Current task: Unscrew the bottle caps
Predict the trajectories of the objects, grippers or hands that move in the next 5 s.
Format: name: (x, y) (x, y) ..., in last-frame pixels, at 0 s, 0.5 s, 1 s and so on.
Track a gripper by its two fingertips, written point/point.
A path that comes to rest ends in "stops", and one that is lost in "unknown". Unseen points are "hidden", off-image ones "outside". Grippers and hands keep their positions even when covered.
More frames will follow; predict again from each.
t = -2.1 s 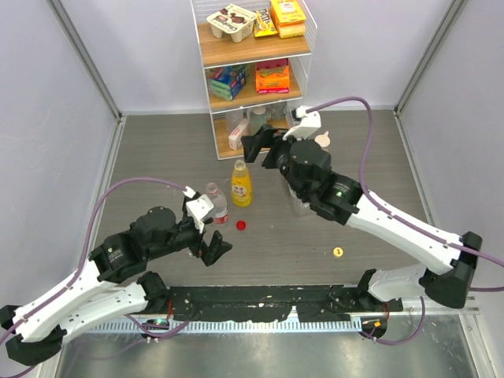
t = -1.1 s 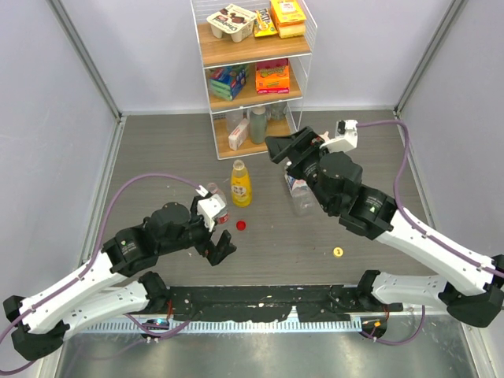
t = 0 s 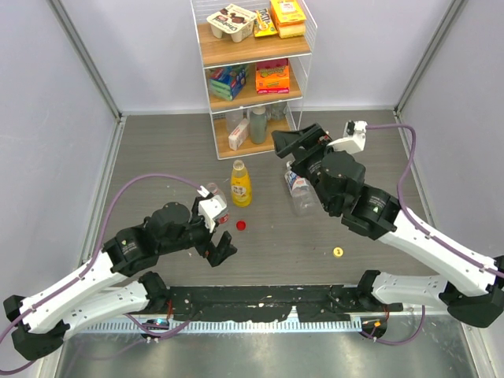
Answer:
clear water bottle with blue label: (299, 188) (299, 188) (299, 188) (299, 188) (298, 188) (293, 189) (292, 157) (308, 154) (324, 147) (327, 146) (329, 145)
white and blue bottle cap: (291, 165) (291, 165) hidden (291, 165) hidden hidden (290, 122) (317, 115) (342, 106) (345, 108) (347, 110)
robot's left gripper: (219, 224)/(237, 249) (220, 225)/(237, 249) (219, 225)/(237, 249) (220, 225)/(237, 249) (220, 225)/(237, 249) (224, 214)/(243, 238) (247, 188)/(270, 209) (274, 175)/(296, 191) (287, 165)/(308, 182) (304, 155)/(329, 176) (307, 161)/(330, 180)
robot's right gripper: (276, 132)/(295, 148) (313, 125)/(326, 141) (284, 141)/(313, 143) (293, 150)/(319, 150) (288, 185)/(310, 182) (287, 189)/(302, 187) (289, 159)/(303, 160) (306, 158)/(318, 159) (321, 150)/(331, 153) (322, 148)/(331, 155) (326, 148)/(335, 155)

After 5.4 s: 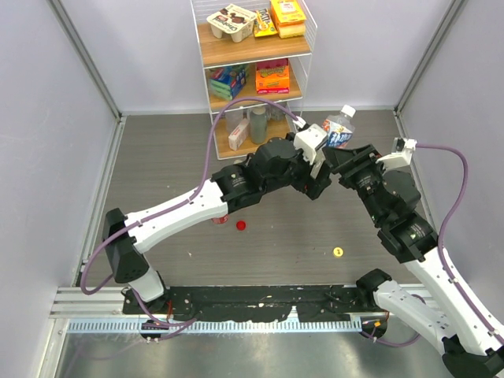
clear water bottle with blue label: (331, 144) (314, 147) (298, 149) (274, 159) (258, 175) (256, 183) (257, 184) (261, 188) (267, 200) (274, 217) (277, 225)
white and blue bottle cap: (348, 111) (331, 115) (315, 119) (289, 130) (273, 148) (271, 157) (273, 158) (278, 160) (286, 166) (298, 183) (304, 195)
robot's left gripper: (308, 161)/(330, 180) (309, 162)/(326, 177) (293, 164)/(311, 179) (245, 176)/(264, 191) (228, 197)/(245, 213) (230, 199)/(246, 216) (231, 199)/(247, 216) (240, 204)/(255, 222) (254, 218)/(264, 236) (270, 244)/(268, 265) (271, 247)/(268, 268)
robot's right gripper: (325, 148)/(334, 155) (325, 150)/(333, 157) (314, 153)/(326, 159) (302, 151)/(320, 156) (273, 151)/(284, 151) (269, 152)/(275, 154) (270, 152)/(274, 154) (275, 154)/(279, 153) (280, 162)/(281, 157) (297, 190)/(294, 177) (301, 200)/(298, 178)

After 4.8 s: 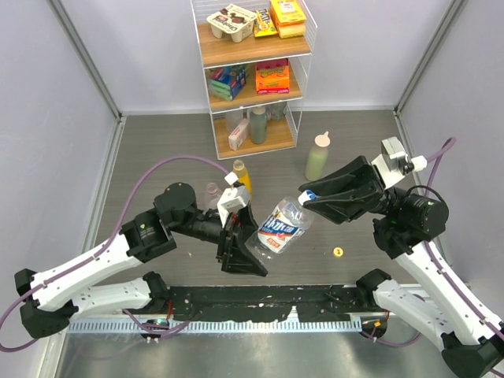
clear water bottle with blue label: (280, 228) (269, 213) (261, 194) (257, 177) (257, 175) (259, 173) (258, 175) (260, 190) (264, 209) (272, 223) (269, 226)
white and blue bottle cap: (307, 197) (293, 185) (280, 167) (273, 152) (272, 152) (272, 151) (272, 153) (279, 163) (288, 178) (299, 195) (297, 200)
robot's left gripper: (273, 250)/(268, 271) (258, 232)/(262, 254) (234, 204)/(248, 223) (229, 194)/(245, 211) (227, 193)/(243, 210) (228, 191)/(245, 208) (228, 193)/(244, 210) (235, 204)/(249, 223) (253, 227)/(258, 250) (264, 248)/(259, 272) (260, 242)/(257, 267)
robot's right gripper: (302, 198)/(298, 184) (300, 186)/(304, 158) (290, 153)/(304, 147) (272, 147)/(283, 149) (269, 147)/(276, 150) (269, 147)/(273, 149) (269, 149)/(272, 150) (272, 156)/(273, 153) (286, 180)/(283, 170) (302, 204)/(296, 190) (302, 207)/(292, 180)

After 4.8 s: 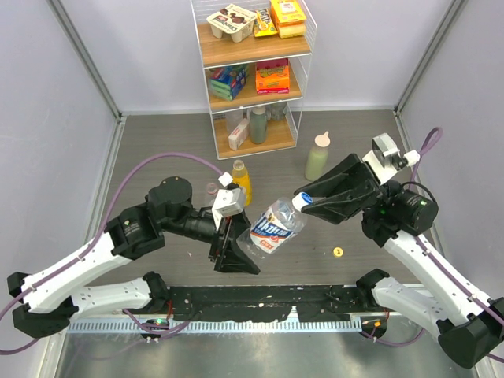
clear water bottle with blue label: (273, 227) (263, 214) (253, 190) (251, 171) (248, 166) (248, 168) (248, 168) (250, 170) (253, 190) (265, 213) (271, 219)
white and blue bottle cap: (302, 201) (287, 187) (271, 163) (265, 149) (260, 144) (261, 146) (261, 147) (264, 149) (272, 163) (287, 183) (296, 191)
robot's left gripper: (264, 246)/(260, 270) (247, 231)/(250, 256) (232, 206)/(245, 226) (220, 191)/(237, 208) (214, 186)/(232, 202) (214, 187)/(231, 203) (214, 187)/(231, 203) (217, 190)/(234, 207) (230, 206)/(244, 225) (255, 234)/(259, 256) (263, 242)/(263, 265)
robot's right gripper: (302, 204)/(295, 189) (302, 198)/(297, 165) (280, 158)/(289, 145) (265, 150)/(276, 147) (259, 145)/(267, 147) (257, 142)/(263, 144) (258, 142)/(261, 144) (260, 144)/(263, 145) (269, 159)/(269, 153) (287, 186)/(283, 174) (297, 195)/(292, 181)

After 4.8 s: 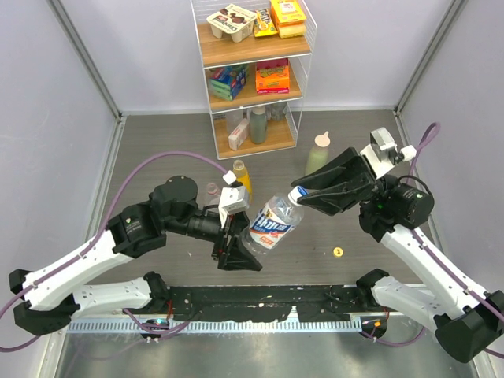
clear water bottle with blue label: (272, 224) (269, 211) (256, 190) (258, 171) (260, 171) (261, 172) (261, 177) (270, 193) (282, 214) (282, 211) (273, 195)
white and blue bottle cap: (298, 195) (292, 184) (274, 163) (273, 146) (273, 148) (273, 150) (276, 152) (290, 164) (308, 184) (307, 181) (292, 166)
robot's left gripper: (263, 243)/(262, 266) (258, 230)/(262, 253) (237, 209)/(250, 229) (230, 190)/(247, 207) (230, 190)/(247, 207) (229, 191)/(246, 208) (232, 194)/(248, 211) (248, 210)/(259, 230) (277, 236)/(276, 259) (279, 236)/(277, 259) (257, 215)/(267, 234)
robot's right gripper: (296, 196)/(291, 182) (296, 194)/(290, 163) (288, 164)/(295, 145) (273, 150)/(286, 144) (269, 145)/(279, 144) (270, 145)/(275, 145) (271, 148)/(275, 147) (282, 163)/(283, 155) (304, 186)/(302, 172) (306, 193)/(303, 165) (297, 163)/(306, 144)

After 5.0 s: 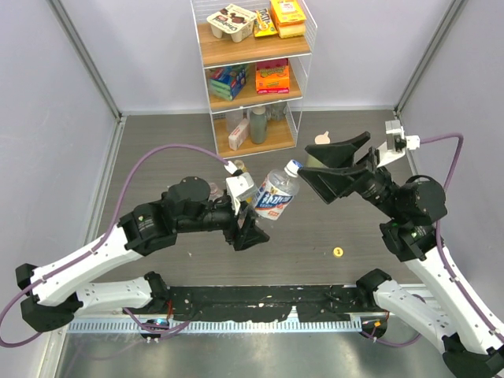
clear water bottle with blue label: (273, 196) (266, 182) (261, 173) (261, 172) (261, 174) (265, 183) (274, 204) (279, 219) (278, 238) (273, 237) (272, 221)
white and blue bottle cap: (293, 168) (281, 155) (273, 148) (273, 149) (274, 150) (281, 155) (297, 172) (307, 189) (316, 194) (309, 172) hidden
robot's left gripper: (259, 216)/(269, 236) (240, 196)/(257, 213) (232, 194)/(249, 210) (231, 194)/(249, 209) (231, 193)/(249, 209) (242, 203)/(256, 221) (264, 226)/(268, 248) (273, 246)/(267, 269) (271, 257)/(262, 279) (266, 255)/(258, 279) (266, 237)/(263, 263)
robot's right gripper: (298, 165)/(306, 145) (278, 146)/(291, 140) (270, 145)/(282, 144) (268, 144)/(274, 144) (270, 145)/(274, 146) (276, 151)/(278, 148) (291, 171)/(289, 161) (303, 192)/(298, 178) (311, 198)/(305, 183) (303, 175)/(301, 163) (290, 166)/(294, 161)

